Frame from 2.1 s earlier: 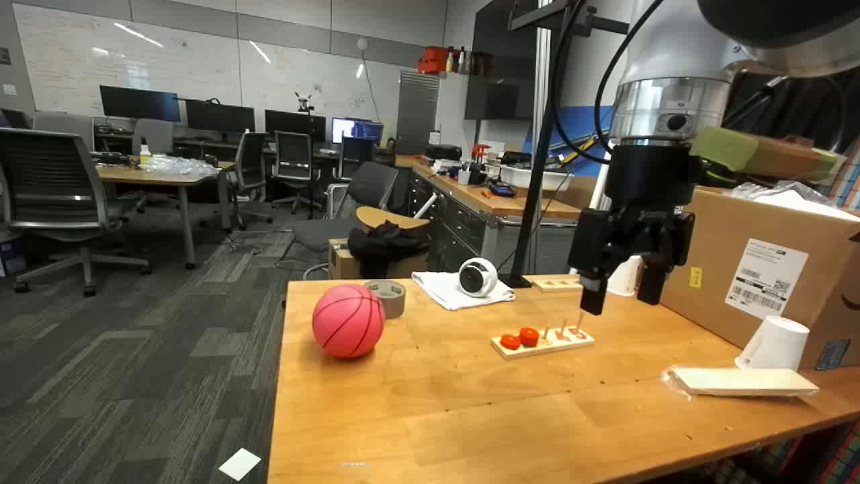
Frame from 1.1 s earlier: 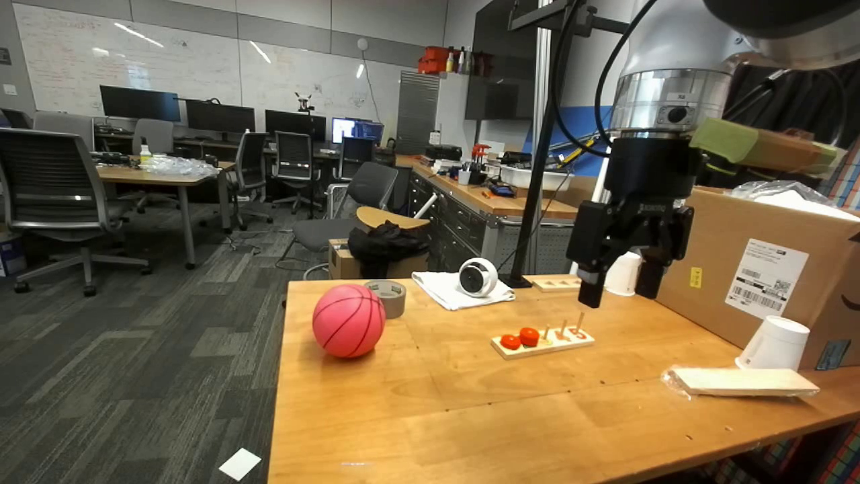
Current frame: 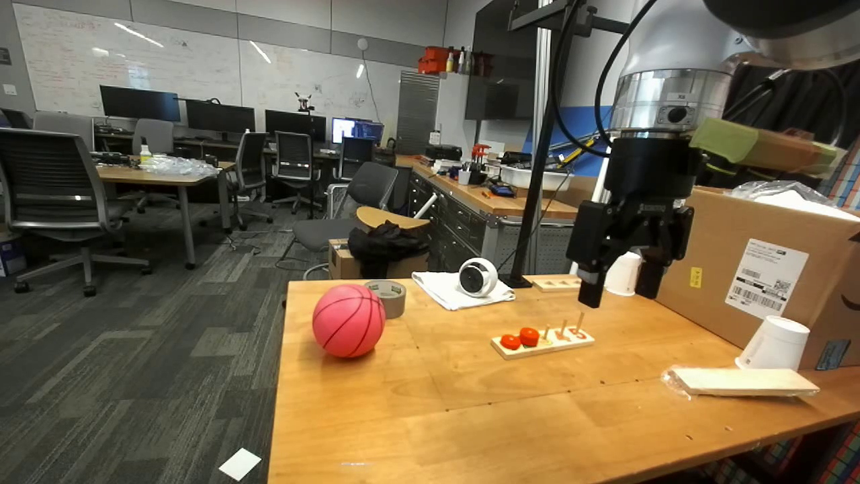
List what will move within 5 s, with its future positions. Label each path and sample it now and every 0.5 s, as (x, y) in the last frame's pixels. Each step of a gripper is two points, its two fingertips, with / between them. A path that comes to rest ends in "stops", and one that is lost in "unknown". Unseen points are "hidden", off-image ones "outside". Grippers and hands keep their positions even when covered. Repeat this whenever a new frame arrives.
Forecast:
gripper: (641, 293)/(589, 301) (641, 293)/(589, 301) (641, 294)/(589, 302) (609, 294)/(562, 302) (560, 276)/(534, 291) (526, 267)/(519, 288) (504, 271)/(512, 295) (505, 275)/(512, 298) (507, 288)/(527, 313) (511, 290)/(536, 316) (518, 302)/(543, 328)

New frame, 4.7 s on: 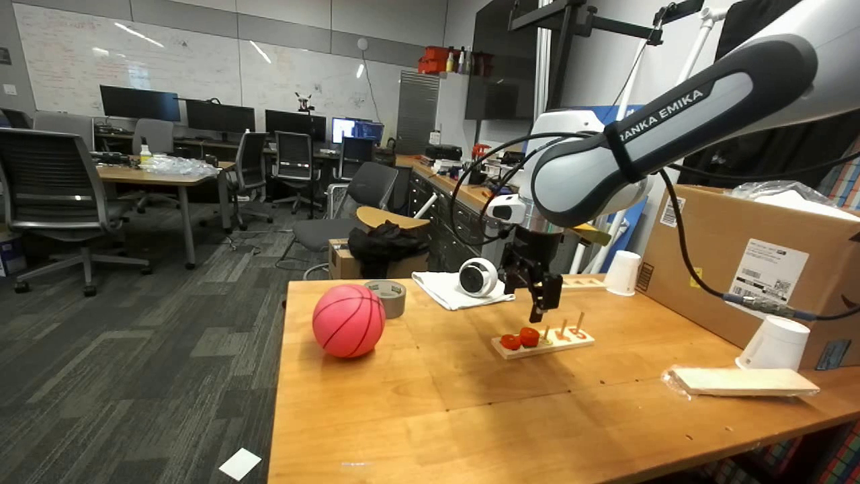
red ring: (529, 333) (529, 333) (529, 333) (529, 333) (529, 333) (529, 333) (529, 333) (529, 333) (529, 333) (528, 328) (532, 311)
gripper: (509, 293)/(534, 319) (520, 305)/(545, 330) (520, 306)/(543, 332) (522, 310)/(543, 336) (523, 315)/(542, 340) (529, 311)/(546, 335) (524, 312)/(541, 336) (521, 316)/(537, 340) (522, 322)/(535, 341) (525, 328)/(532, 339) (527, 303)/(533, 314)

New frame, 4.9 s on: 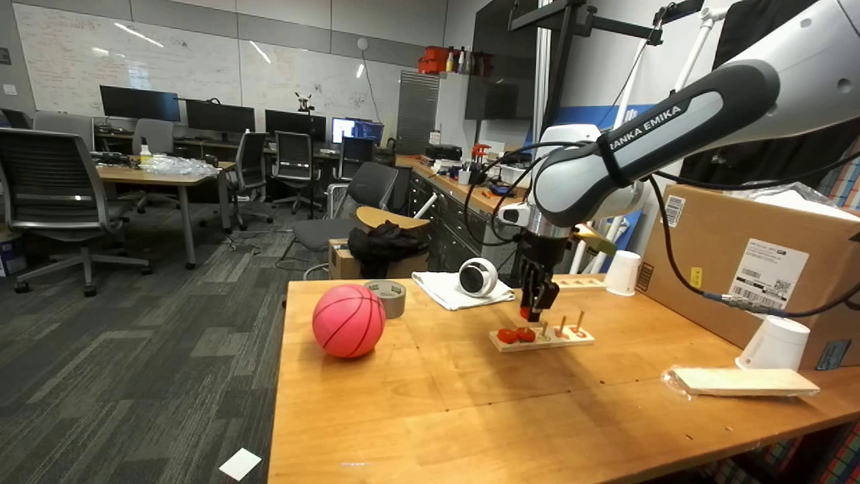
red ring: (529, 312) (549, 308) (568, 305) (586, 301) stops
gripper: (526, 310)/(532, 321) (557, 281)/(561, 291) (578, 287)/(581, 297) (586, 299)/(588, 309) (587, 303)/(589, 312) (581, 303)/(582, 312) (577, 304)/(578, 313) (579, 304)/(581, 313) stops

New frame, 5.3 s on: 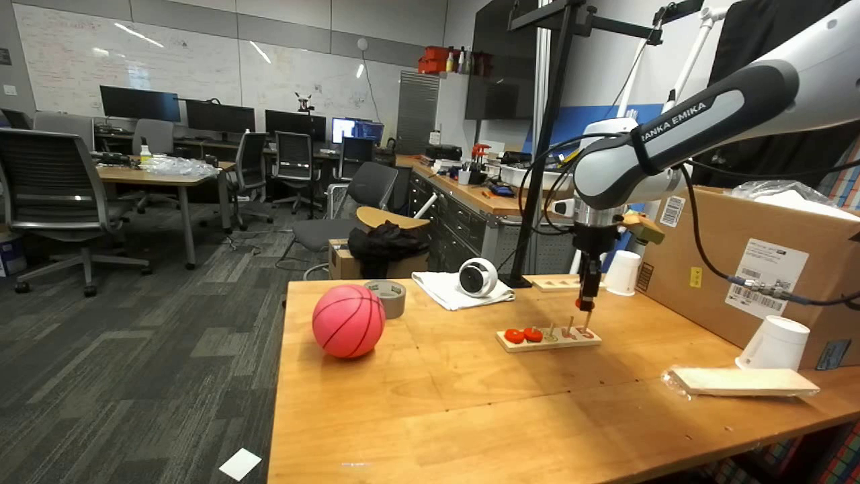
red ring: (583, 304) (586, 304) (587, 307) (588, 308) (589, 309) (587, 309) (590, 309) (591, 310) (589, 311) (587, 317) (581, 325)

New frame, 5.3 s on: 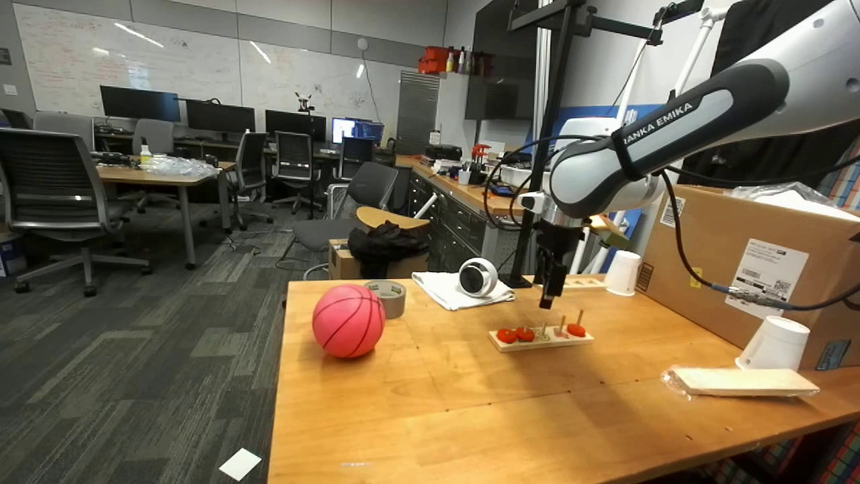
gripper: (539, 284)/(545, 307) (509, 290)/(520, 314) (511, 303)/(524, 327) (516, 314)/(529, 338) (518, 318)/(532, 341) (520, 319)/(534, 342) (520, 319)/(534, 342) (521, 321)/(535, 345) (522, 329)/(532, 345) (522, 332)/(529, 342) (521, 326)/(528, 336)

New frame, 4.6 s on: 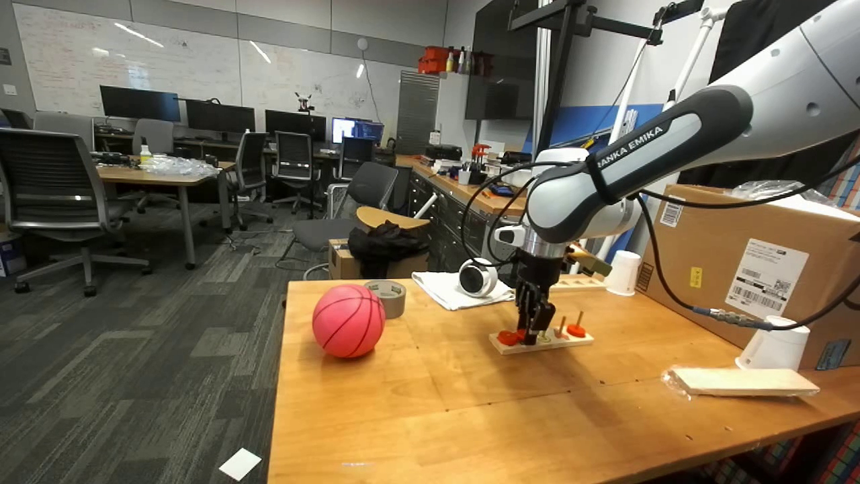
red ring: (525, 336) (526, 322) (534, 310) (551, 300) (564, 295) (575, 297) (580, 301) (580, 305) (581, 306) (582, 309) (580, 319)
gripper: (522, 332)/(529, 342) (521, 322)/(527, 332) (529, 305)/(535, 315) (549, 297)/(554, 307) (564, 291)/(567, 301) (574, 293)/(577, 303) (581, 299)/(583, 308) (581, 303)/(584, 312) stops

